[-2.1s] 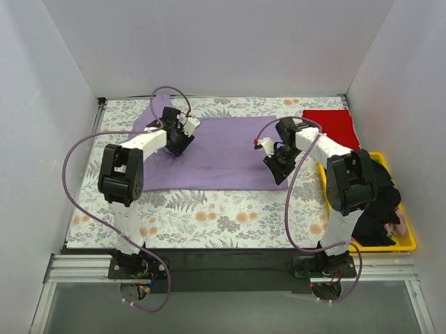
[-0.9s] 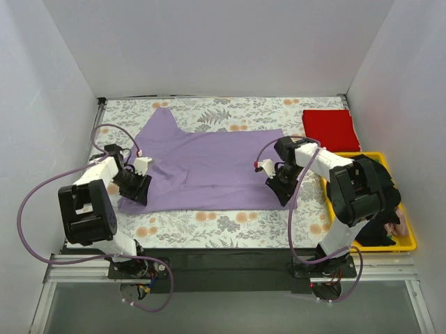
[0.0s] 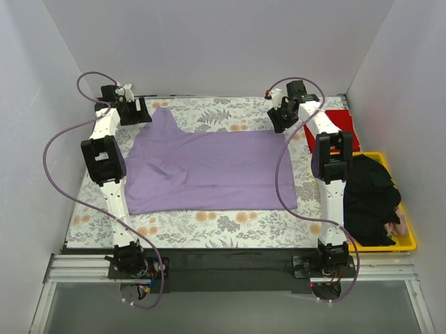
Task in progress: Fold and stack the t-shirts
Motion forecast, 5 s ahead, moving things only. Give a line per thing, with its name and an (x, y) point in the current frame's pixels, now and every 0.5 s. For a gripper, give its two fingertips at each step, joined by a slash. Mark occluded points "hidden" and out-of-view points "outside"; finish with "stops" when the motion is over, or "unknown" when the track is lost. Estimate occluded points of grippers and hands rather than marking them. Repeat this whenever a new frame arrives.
purple t-shirt: (204, 168) (204, 168) (204, 168) (204, 168) (204, 168) (205, 169) (207, 172) (208, 178) (209, 181) stops
robot's left gripper: (137, 123)/(152, 120) (140, 122)/(155, 120) (142, 119)/(156, 118) (154, 117)/(160, 117) (157, 117)/(158, 117) (141, 107)/(142, 107) (140, 126)/(141, 126) (138, 147)/(140, 147) (138, 163)/(140, 164) (138, 169)/(140, 170) (140, 182)/(141, 183)
robot's right gripper: (276, 132)/(284, 126) (276, 131)/(282, 127) (276, 130)/(276, 130) (276, 130)/(276, 130) (277, 132)/(277, 132) (282, 129)/(282, 129) (285, 141)/(285, 141) (287, 143)/(287, 143) (288, 154)/(288, 154) (290, 157)/(290, 157) (289, 165)/(289, 165)

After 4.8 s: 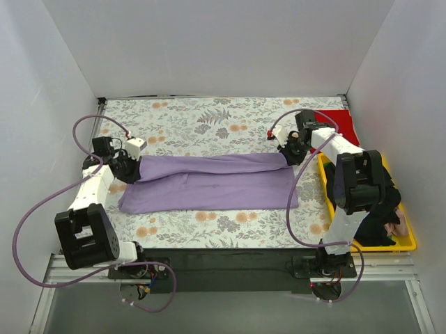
robot's left gripper: (139, 177)/(140, 177) (138, 184)/(142, 187) (147, 167)/(155, 172) (159, 170)/(167, 174) (164, 177)/(166, 178) (160, 165)/(168, 169) (164, 168)/(168, 170) (176, 190)/(177, 191) (172, 188)/(177, 193) (152, 192)/(158, 194) (136, 156)/(145, 158)
robot's right gripper: (289, 164)/(289, 164) (291, 170)/(292, 167) (287, 161)/(289, 157) (286, 165)/(288, 162) (286, 165)/(288, 162) (286, 166)/(288, 163) (286, 167)/(288, 163) (286, 167)/(289, 163) (286, 168)/(288, 164) (286, 168)/(288, 164) (284, 157)/(286, 153)

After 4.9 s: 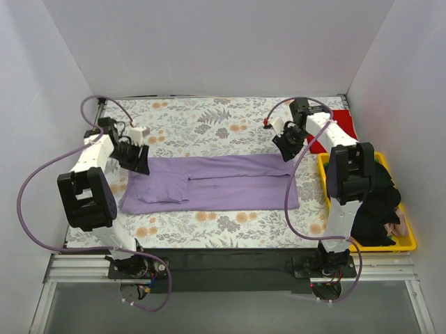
purple t-shirt: (210, 183) (210, 183) (210, 183) (210, 183) (210, 183) (210, 183) (210, 180) (208, 171) (208, 169) (208, 173) (215, 173)
robot's left gripper: (141, 171)/(149, 173) (132, 158)/(142, 158) (131, 160)/(140, 160) (131, 161)/(133, 161) (126, 159)/(133, 158) (143, 183)/(146, 184) (145, 185)/(147, 186) (158, 130)/(161, 130) (165, 137)/(168, 137) (173, 146)/(176, 146) (206, 134)/(209, 135)
robot's right gripper: (285, 161)/(287, 158) (283, 158)/(286, 155) (284, 160)/(287, 157) (285, 160)/(288, 158) (283, 160)/(287, 156) (279, 156)/(282, 153) (283, 175)/(284, 174) (268, 209)/(269, 207) (259, 196)/(259, 195) (251, 214)/(251, 213) (237, 229)/(238, 226)

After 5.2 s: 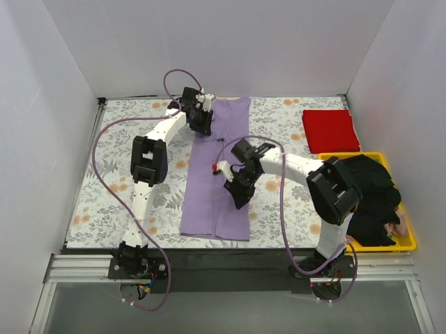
purple t-shirt: (219, 171) (219, 171) (219, 168) (219, 163) (220, 161) (220, 161) (220, 161) (220, 161) (219, 161) (219, 156) (220, 144)
robot's left gripper: (207, 133)/(211, 134) (201, 142)/(206, 143) (201, 152)/(205, 152) (202, 145)/(207, 145) (182, 114)/(197, 123) (182, 200)/(184, 222) (187, 216)/(186, 232) (194, 220)/(193, 226) (195, 227)/(195, 228) (199, 194)/(199, 196) (202, 151)/(203, 153)
robot's right gripper: (237, 207)/(238, 204) (236, 150)/(237, 149) (242, 152)/(243, 151) (243, 143)/(245, 142) (240, 121)/(252, 103) (250, 224)/(247, 203) (248, 234)/(244, 223) (238, 227)/(237, 224) (242, 227)/(242, 227) (239, 188)/(239, 188) (237, 150)/(237, 150)

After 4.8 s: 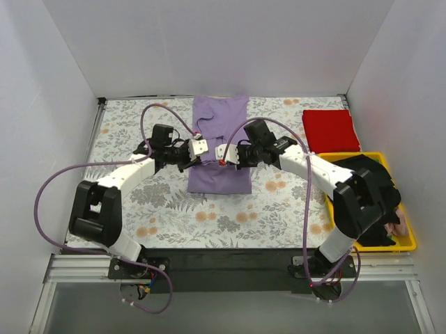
purple t-shirt: (220, 146) (220, 140) (220, 140) (220, 140) (220, 140) (220, 140) (220, 140) (220, 140) (221, 141) (221, 147) (222, 173)
robot's left gripper: (201, 161)/(202, 163) (202, 140)/(202, 142) (200, 142)/(201, 144) (192, 126)/(196, 133) (195, 161)/(199, 172) (196, 171)/(198, 180) (196, 171)/(197, 178) (195, 170)/(196, 177) (195, 177)/(195, 181) (194, 184)/(194, 186) (195, 196)/(195, 198)
robot's right gripper: (237, 161)/(237, 161) (238, 139)/(238, 139) (236, 142)/(236, 142) (236, 130)/(237, 119) (240, 173)/(240, 166) (243, 184)/(242, 177) (243, 178)/(243, 178) (243, 178)/(243, 178) (243, 179)/(243, 179) (247, 187)/(247, 187) (252, 199)/(252, 199)

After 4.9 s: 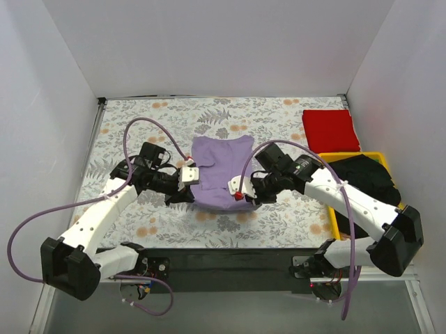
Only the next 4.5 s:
purple t-shirt: (222, 173) (222, 170) (223, 169) (222, 184) (220, 189) (219, 184) (220, 183) (220, 183) (220, 183) (220, 188)
robot's left gripper: (194, 199)/(194, 201) (195, 158)/(195, 159) (198, 153)/(199, 155) (196, 173)/(197, 175) (193, 174)/(194, 175) (195, 166)/(196, 167) (195, 161)/(197, 165) (210, 147)/(212, 156) (223, 160)/(223, 165) (222, 173)/(222, 174)
robot's right gripper: (252, 202)/(252, 202) (249, 158)/(249, 158) (246, 153)/(246, 153) (247, 173)/(247, 173) (246, 178)/(246, 178) (244, 166)/(244, 166) (245, 166)/(245, 162) (242, 130)/(242, 129) (227, 154)/(228, 153) (223, 159)/(223, 159)

